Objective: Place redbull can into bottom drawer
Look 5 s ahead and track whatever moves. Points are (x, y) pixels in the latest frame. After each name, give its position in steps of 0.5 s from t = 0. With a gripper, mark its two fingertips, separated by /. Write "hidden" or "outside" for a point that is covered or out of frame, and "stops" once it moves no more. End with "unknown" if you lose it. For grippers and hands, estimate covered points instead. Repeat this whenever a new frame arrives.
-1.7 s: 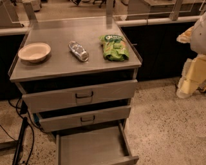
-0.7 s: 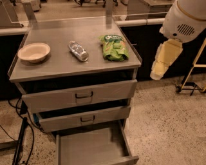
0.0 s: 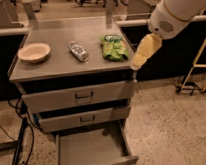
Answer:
robot gripper with yellow fingers: (134, 68)/(149, 24) (128, 64)/(145, 22) (117, 61)/(135, 22) (108, 59)/(126, 23) (103, 56)/(122, 22) (99, 52)/(117, 21) (98, 49)/(117, 19) (92, 48)/(111, 22) (88, 46)/(108, 23) (82, 46)/(102, 26) (74, 50)/(94, 34)

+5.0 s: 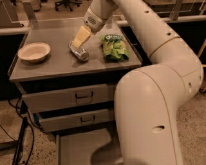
silver Red Bull can: (79, 51) (79, 51) (79, 51) (79, 51) (79, 51) (79, 51) (79, 50) (79, 47) (80, 45) (81, 42) (81, 40)
robot gripper with yellow fingers: (74, 50)/(94, 34) (71, 52)/(92, 38) (70, 54)/(91, 41) (70, 55)/(92, 43) (70, 55)/(92, 45) (70, 56)/(89, 47) (74, 55)/(84, 48) (77, 53)/(82, 46) (78, 51)/(83, 44) (79, 48)/(84, 41) (79, 47)/(84, 39)

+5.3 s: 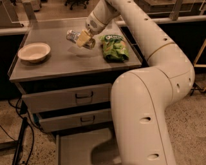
silver Red Bull can: (81, 40) (80, 43) (80, 49) (78, 55) (79, 57) (78, 72) (78, 76) (75, 90) (73, 100) (72, 105) (70, 121)
robot gripper with yellow fingers: (79, 46)/(84, 38) (78, 50)/(83, 41) (77, 56)/(82, 47) (75, 61)/(80, 53) (75, 64)/(80, 55) (74, 80)/(79, 70) (74, 84)/(79, 75) (71, 98)/(77, 88) (69, 107)/(74, 97) (68, 112)/(73, 103) (65, 127)/(70, 118)

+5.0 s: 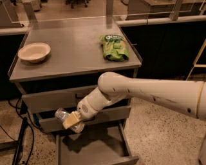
silver Red Bull can: (70, 121) (71, 125) (73, 130) (79, 133) (81, 134) (82, 135) (84, 136) (84, 137) (85, 140) (84, 140) (85, 144)
robot gripper with yellow fingers: (65, 127)/(70, 118) (66, 131)/(72, 123) (68, 135)/(74, 128) (74, 137)/(80, 130) (76, 139)/(82, 132) (77, 139)/(83, 133) (79, 139)/(85, 133) (79, 140)/(84, 135) (80, 143)/(86, 138) (80, 144)/(85, 139) (80, 146)/(86, 142)

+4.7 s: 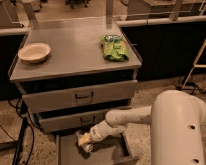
silver Red Bull can: (84, 141) (85, 145) (86, 147) (86, 148) (88, 150) (88, 150) (89, 151) (89, 152) (90, 152) stops
robot gripper with yellow fingers: (79, 144)/(85, 140) (81, 147)/(86, 143) (81, 149)/(87, 146) (81, 150)/(87, 147) (83, 151)/(89, 149) (83, 151)/(89, 149) (84, 151)/(90, 150) (85, 152)/(90, 151) (86, 152)/(91, 152) stops

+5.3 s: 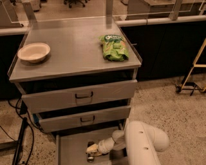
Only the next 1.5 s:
silver Red Bull can: (91, 152) (91, 152) (91, 152) (82, 151)
robot gripper with yellow fingers: (86, 151)/(91, 153) (87, 151)/(91, 153) (87, 151)/(91, 153) (84, 147)/(93, 155)

